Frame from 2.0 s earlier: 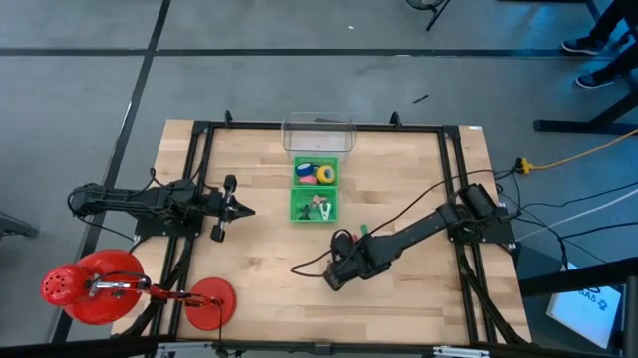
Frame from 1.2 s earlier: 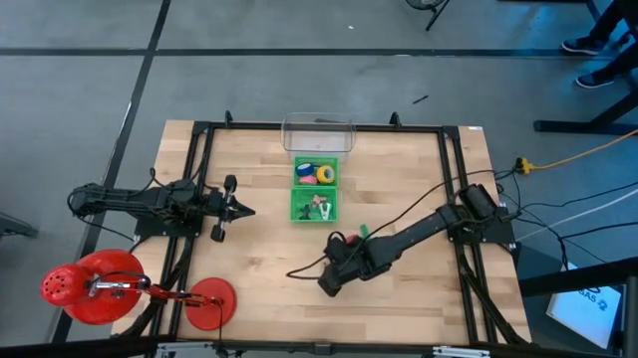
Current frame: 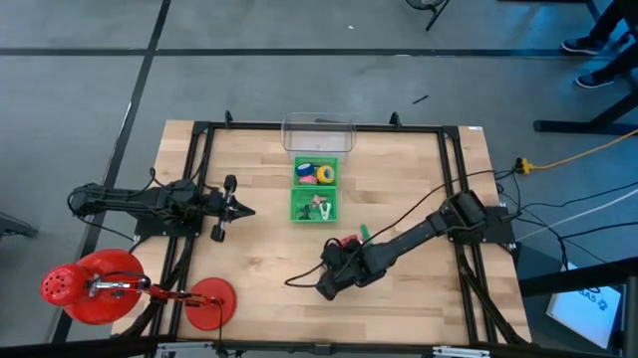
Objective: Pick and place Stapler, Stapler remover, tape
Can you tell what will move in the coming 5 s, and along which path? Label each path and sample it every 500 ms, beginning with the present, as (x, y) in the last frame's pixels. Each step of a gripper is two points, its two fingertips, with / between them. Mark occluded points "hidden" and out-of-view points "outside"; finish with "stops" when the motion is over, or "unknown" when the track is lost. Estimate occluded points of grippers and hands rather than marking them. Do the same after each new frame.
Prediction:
robot's right gripper: (322, 273)/(334, 257) (325, 268)/(329, 263) (317, 275)/(320, 269) (296, 273)/(297, 266) (292, 255)/(292, 247) (295, 222)/(295, 216) (304, 209)/(304, 203) (307, 207)/(307, 193) (311, 212)/(310, 195) (311, 218)/(313, 202) (322, 229)/(323, 211)

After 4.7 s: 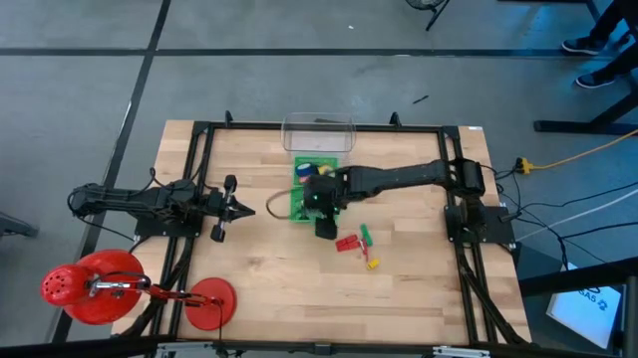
clear plastic container: (318, 135) (318, 135) (318, 135) (318, 135) (318, 135) (320, 126) (330, 113) (360, 128) (388, 153) (385, 184) (386, 186)
robot's right gripper: (315, 224)/(317, 208) (333, 233)/(333, 215) (351, 194)/(350, 176) (353, 158)/(350, 142) (348, 155)/(344, 147) (350, 151)/(350, 150) (349, 140)/(349, 139) (377, 151)/(378, 150) (393, 193)/(393, 193) (390, 220)/(390, 219) (392, 224)/(392, 223)

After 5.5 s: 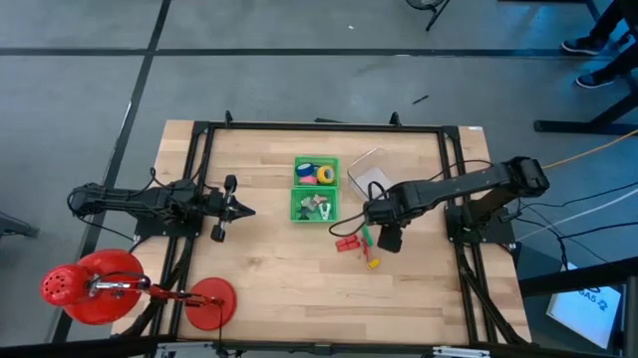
robot's right gripper: (388, 232)/(391, 220) (369, 226)/(371, 210) (347, 234)/(341, 217) (346, 245)/(338, 228) (355, 244)/(349, 228) (363, 249)/(357, 234) (366, 255)/(358, 241) (363, 257)/(355, 243) (358, 254)/(352, 242) (356, 251)/(354, 247) (351, 249)/(349, 245)

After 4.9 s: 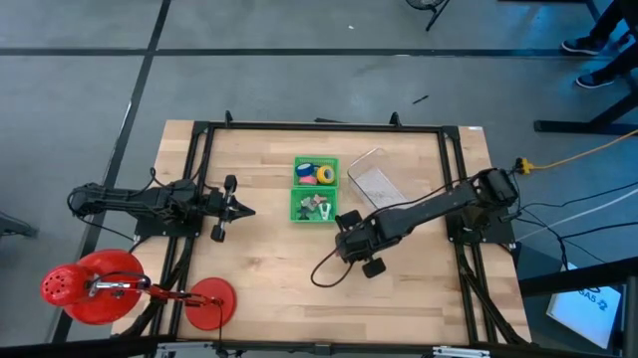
red stapler: hidden (341, 237) (348, 205) (363, 172) (370, 160) (381, 179) (381, 189) (380, 193) stops
robot's right gripper: (353, 250)/(351, 246) (345, 242)/(343, 238) (354, 208)/(353, 202) (370, 174)/(369, 169) (375, 164)/(375, 159) (385, 182)/(386, 178) (385, 191)/(385, 187) (384, 193)/(385, 185) (381, 188)/(382, 177) (373, 176)/(374, 164) (366, 190)/(366, 177)

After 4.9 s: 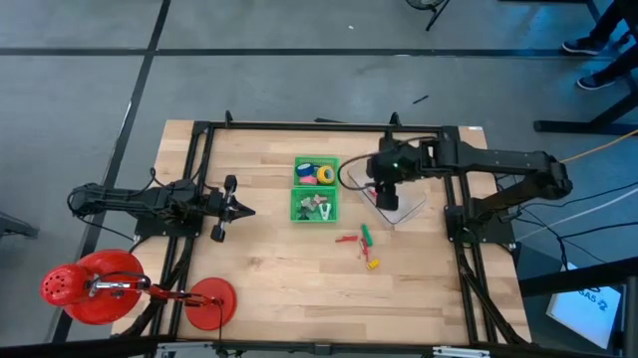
robot's right gripper: (366, 184)/(367, 172) (368, 215)/(366, 203) (374, 244)/(370, 231) (369, 268)/(363, 256) (354, 255)/(349, 244) (345, 248)/(342, 237) (347, 246)/(345, 239) (349, 250)/(349, 250) (348, 243)/(348, 243) (363, 199)/(363, 199) (371, 158)/(371, 158)

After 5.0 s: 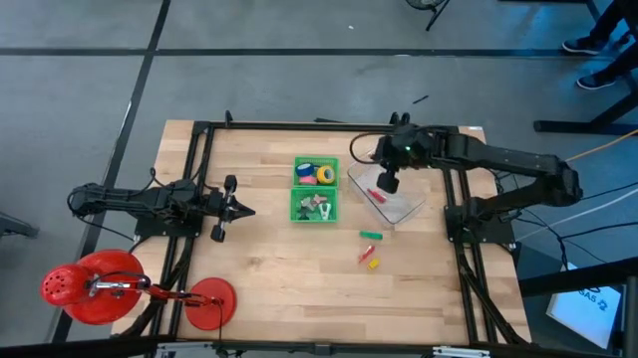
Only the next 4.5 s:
robot's right gripper: (371, 158)/(371, 158) (377, 179)/(377, 179) (376, 177)/(376, 177) (372, 179)/(373, 178) (365, 179)/(367, 173) (365, 174)/(367, 164) (367, 208)/(367, 196) (367, 255)/(362, 242) (367, 265)/(360, 252) (359, 284)/(349, 264)

